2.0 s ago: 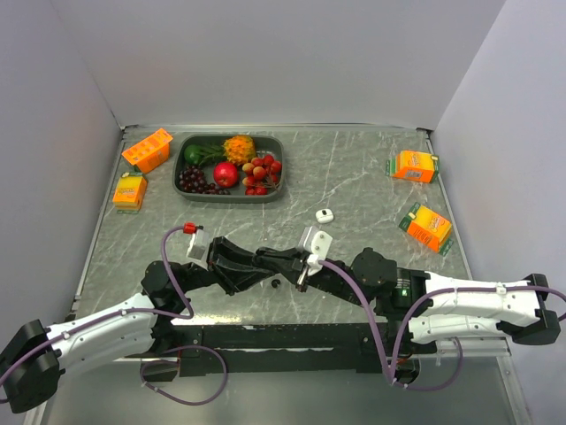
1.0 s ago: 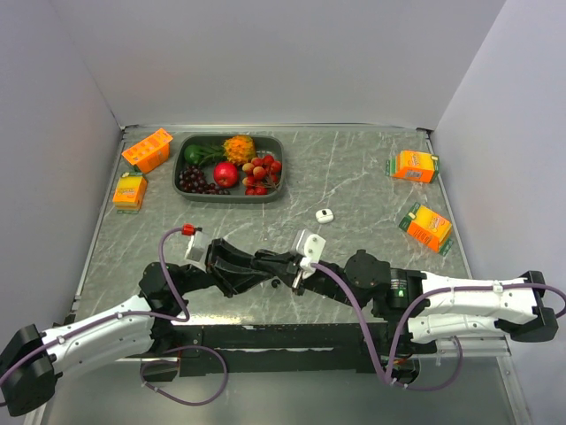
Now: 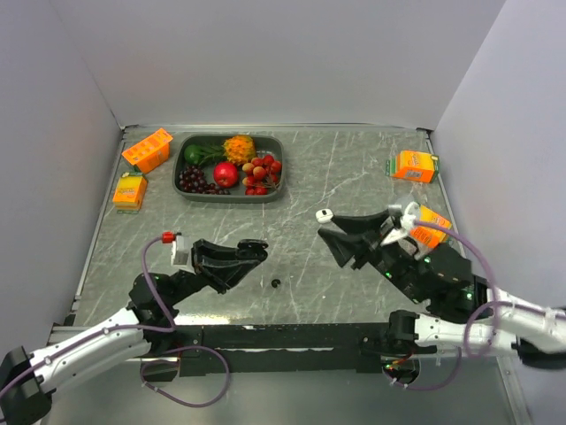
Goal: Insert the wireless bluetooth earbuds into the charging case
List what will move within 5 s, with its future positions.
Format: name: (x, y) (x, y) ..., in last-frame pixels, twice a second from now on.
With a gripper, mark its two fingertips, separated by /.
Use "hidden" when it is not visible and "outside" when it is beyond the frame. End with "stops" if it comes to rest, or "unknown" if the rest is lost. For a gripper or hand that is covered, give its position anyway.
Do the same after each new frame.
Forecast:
black charging case: (252, 247) (233, 240) (232, 240) (233, 241) (233, 241) (233, 241) (233, 241) (233, 241) (234, 237) stops
black earbud: (276, 283) (276, 283) (276, 283) (276, 283) (275, 284) (274, 284) (274, 286) (276, 275) (298, 262) (309, 259) (309, 261)
robot's left gripper: (257, 252)/(259, 259) (238, 244)/(241, 250) (237, 244)/(241, 250) (238, 245)/(241, 250) (238, 245)/(241, 250) (238, 245)/(242, 250) (238, 245)/(241, 251) (237, 245)/(241, 251) (240, 242)/(244, 247) stops
robot's right gripper: (314, 229)/(327, 217) (285, 282)/(291, 279) (274, 279)/(283, 274) (273, 276)/(282, 273) (274, 276)/(281, 273) (274, 280)/(280, 277) (275, 282)/(277, 281) (278, 272)/(280, 271) (304, 244)/(305, 245) (316, 258)/(317, 259) (313, 259)/(317, 262)

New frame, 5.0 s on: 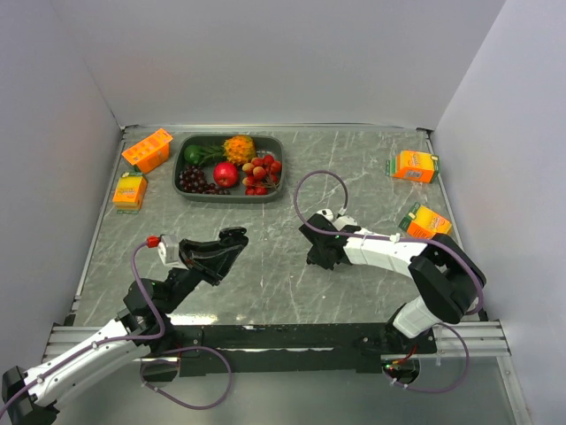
black charging case: (233, 236) (233, 236) (233, 236) (234, 236) (234, 236) (234, 236) (234, 236) (234, 236) (238, 236) (254, 231) (269, 228)
black earbud: (309, 261) (309, 261) (309, 261) (309, 261) (307, 261) (305, 263) (303, 262) (307, 262) (313, 236) (309, 228) (298, 228)
robot's left gripper: (238, 240)/(242, 244) (238, 240)/(242, 244) (238, 240)/(242, 245) (238, 241)/(243, 245) (239, 241)/(243, 245) (239, 241)/(243, 245) (238, 241)/(243, 245) (238, 241)/(243, 245) (242, 241)/(246, 245) (258, 238)/(262, 243) (273, 236)/(277, 241)
robot's right gripper: (313, 259)/(317, 261) (313, 259)/(324, 266) (311, 247)/(312, 247) (310, 254)/(316, 253) (309, 258)/(316, 257) (306, 260)/(312, 258) (306, 260)/(306, 260) (311, 261)/(311, 261) (318, 234)/(318, 234) (318, 218)/(318, 218) (301, 225)/(301, 225)

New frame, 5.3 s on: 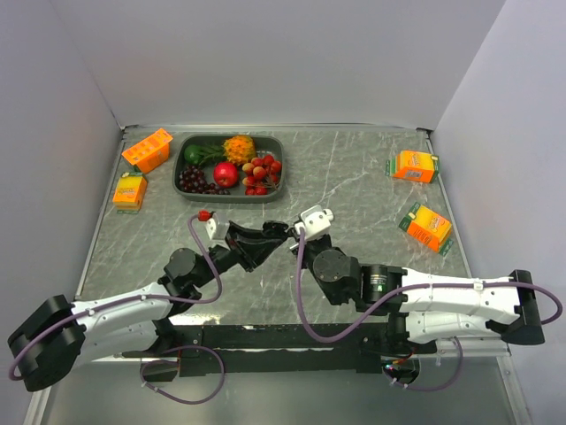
black charging case: (275, 228) (277, 229) (278, 229) (277, 229) (277, 229) (276, 229) (275, 225) (271, 225) (268, 237) (269, 243) (271, 247)
robot's left gripper: (278, 234)/(281, 240) (281, 235)/(284, 241) (282, 235)/(286, 241) (282, 235)/(285, 241) (281, 234)/(284, 240) (281, 235)/(284, 241) (278, 231)/(282, 236) (275, 230)/(278, 236) (272, 244)/(275, 251) (273, 246)/(275, 253) (276, 254)/(278, 262)
robot's right gripper: (295, 228)/(295, 228) (290, 224)/(290, 224) (288, 226)/(288, 226) (288, 227)/(288, 227) (287, 229)/(287, 229) (287, 233)/(287, 233) (278, 246)/(278, 246) (293, 231)/(302, 225) (289, 233)/(292, 230) (282, 238)/(285, 235) (275, 207)/(280, 204)

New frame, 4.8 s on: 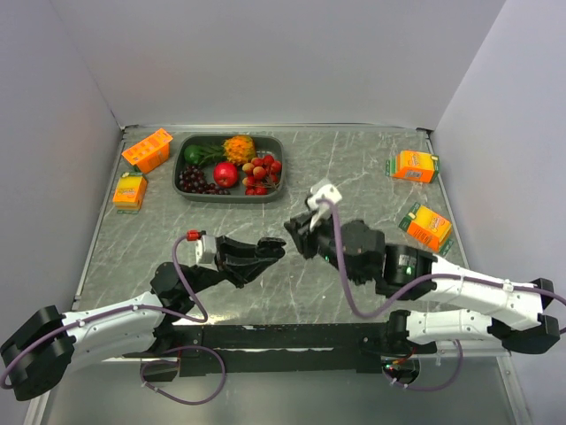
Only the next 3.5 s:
black charging case: (271, 245) (271, 249) (269, 251) (278, 240) (301, 233) stops
robot's left gripper: (274, 250)/(276, 258) (276, 255)/(278, 263) (275, 249)/(277, 257) (281, 234)/(284, 239) (304, 239)/(309, 239) (300, 237)/(307, 236) (286, 242)/(299, 240) (240, 232)/(265, 226)
robot's right gripper: (285, 222)/(290, 218) (266, 230)/(271, 226) (269, 236)/(274, 232) (314, 209)/(324, 206) (322, 224)/(332, 222) (322, 229)/(332, 226) stops

